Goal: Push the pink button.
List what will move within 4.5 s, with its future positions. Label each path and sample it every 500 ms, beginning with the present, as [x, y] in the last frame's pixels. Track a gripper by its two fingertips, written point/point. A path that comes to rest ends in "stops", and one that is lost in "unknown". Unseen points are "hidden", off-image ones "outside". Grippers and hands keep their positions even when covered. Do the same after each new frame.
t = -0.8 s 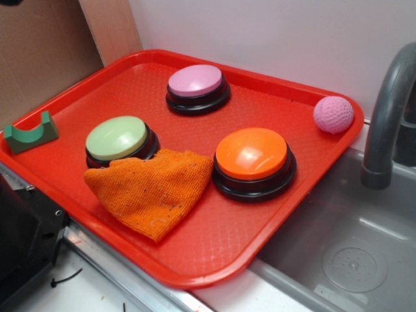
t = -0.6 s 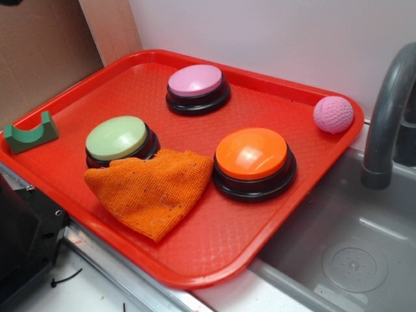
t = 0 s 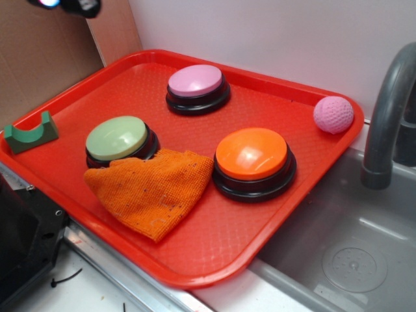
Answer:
robot's right gripper: [56, 10]/[86, 15] [75, 11]/[105, 17] [120, 29]/[153, 41] [160, 40]/[194, 54] [169, 74]/[201, 88] [171, 81]/[203, 96] [159, 60]/[191, 74] [148, 44]/[182, 58] [143, 41]/[176, 54] [130, 35]/[165, 49]

